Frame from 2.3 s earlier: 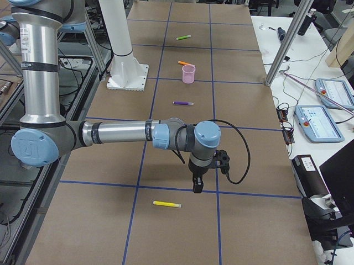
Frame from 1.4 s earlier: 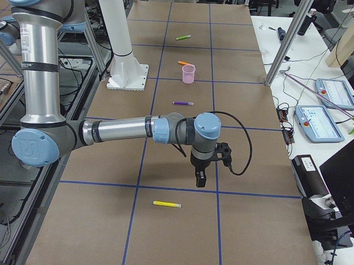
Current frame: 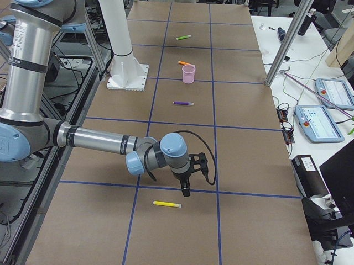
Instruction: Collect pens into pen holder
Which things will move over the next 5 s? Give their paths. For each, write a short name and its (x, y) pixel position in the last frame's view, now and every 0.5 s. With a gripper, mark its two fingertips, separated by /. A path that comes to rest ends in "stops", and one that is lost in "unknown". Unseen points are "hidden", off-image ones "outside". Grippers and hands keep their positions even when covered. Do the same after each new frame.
yellow pen: (167, 204) (167, 204) (167, 204) (167, 204) (167, 204) (167, 204) (174, 194) (193, 167) (205, 136) (205, 97) (204, 61)
robot's left gripper: outside outside outside outside outside outside outside outside outside (206, 1)/(200, 4) (205, 6)/(198, 9)
robot's right gripper: (186, 174)/(188, 193) (172, 194)/(172, 212) (170, 197)/(169, 212) (171, 196)/(171, 207) (170, 198)/(170, 207) (169, 202)/(169, 207) (172, 200)/(172, 203) (195, 170)/(196, 173) (212, 131)/(213, 134) (216, 85)/(218, 86) (202, 59)/(204, 60)

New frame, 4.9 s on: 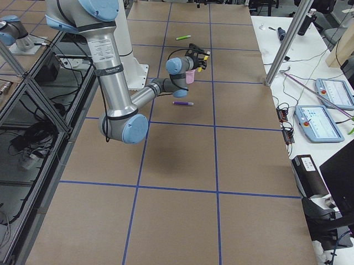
yellow pen: (204, 62) (199, 56) (195, 61) (191, 68) (189, 72) stops
robot's left gripper: (205, 6)/(199, 9) (204, 7)/(198, 10) (204, 8)/(198, 10) (204, 8)/(198, 10) (203, 9)/(199, 12) (199, 16)/(198, 20) (192, 26)/(193, 30) (187, 31)/(189, 36) (186, 35)/(187, 38) stops
robot's right gripper: (204, 61)/(206, 62) (198, 54)/(200, 55) (193, 54)/(196, 56) (187, 51)/(196, 58) (197, 51)/(203, 61) (212, 66)/(216, 77) (223, 88)/(226, 100) (222, 102)/(226, 115) stops

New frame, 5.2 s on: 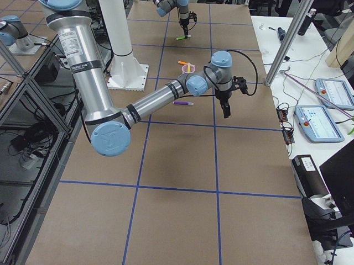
green pen: (184, 38) (184, 37) (189, 37) (195, 37) (198, 39) (195, 46) (196, 55) (194, 60) (191, 68) hidden hidden
robot's left gripper: (185, 37)/(186, 39) (185, 37)/(186, 39) (185, 38)/(186, 39) (193, 36)/(193, 37) (203, 38)/(202, 39) (198, 46)/(197, 47) (199, 55)/(198, 56) (197, 60)/(195, 60) (195, 62)/(193, 63) (197, 61)/(190, 63) (200, 57)/(192, 60)
robot's right gripper: (222, 105)/(226, 117) (222, 105)/(226, 118) (222, 105)/(226, 118) (222, 105)/(226, 117) (222, 102)/(227, 115) (223, 102)/(227, 114) (223, 102)/(227, 114) (222, 102)/(227, 115) (222, 103)/(227, 115) (223, 102)/(227, 114) (224, 96)/(228, 108)

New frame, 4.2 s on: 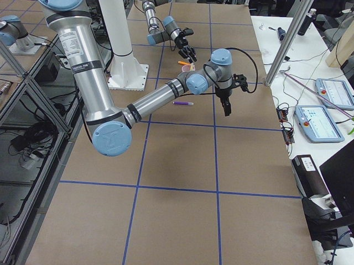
robot's left gripper: (196, 62)/(192, 63) (198, 59)/(190, 61) (203, 58)/(195, 61) (205, 57)/(199, 61) (200, 56)/(197, 61) (193, 60)/(189, 65) (188, 63)/(185, 68) stops
robot's right gripper: (223, 102)/(227, 115) (224, 99)/(228, 112) (223, 92)/(228, 105) (221, 93)/(226, 105) (221, 94)/(225, 106) stops

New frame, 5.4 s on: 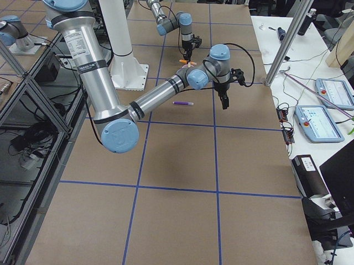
orange pen: (188, 62) (195, 54) (195, 55) (193, 60) (190, 67) (189, 72) hidden hidden hidden hidden hidden
robot's left gripper: (189, 63)/(188, 65) (196, 55)/(195, 56) (197, 55)/(196, 56) (195, 57)/(193, 58) (196, 60)/(194, 61) (197, 61)/(194, 62) (199, 58)/(190, 61) (198, 56)/(190, 59) (199, 47)/(193, 52) (199, 40)/(194, 46) (200, 39)/(196, 45)
robot's right gripper: (220, 96)/(225, 109) (220, 96)/(225, 108) (220, 96)/(225, 108) (220, 96)/(225, 108) (220, 96)/(225, 109) (220, 96)/(225, 109) (220, 96)/(225, 109) (219, 93)/(223, 106) (211, 87)/(213, 99) (200, 87)/(201, 98) (194, 93)/(194, 103)

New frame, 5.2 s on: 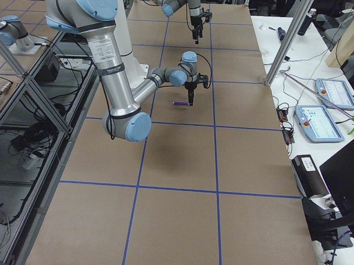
purple pen: (183, 103) (183, 103) (183, 103) (183, 103) (183, 103) (183, 103) (185, 101) (189, 98) (192, 86) (195, 69) (197, 59)
robot's left gripper: (201, 39)/(197, 45) (201, 39)/(197, 45) (201, 39)/(197, 45) (201, 40)/(197, 46) (201, 40)/(197, 46) (201, 40)/(197, 46) (201, 40)/(197, 46) (200, 40)/(196, 46) (200, 40)/(196, 47) (202, 36)/(195, 42) (203, 30)/(195, 35)
robot's right gripper: (191, 96)/(191, 105) (187, 98)/(187, 106) (186, 101)/(186, 106) (185, 102)/(185, 106) (184, 102)/(184, 105) (183, 103)/(183, 106) (183, 103)/(182, 105) (186, 100)/(186, 102) (197, 85)/(197, 87) (201, 68)/(202, 70) (195, 58)/(195, 60)

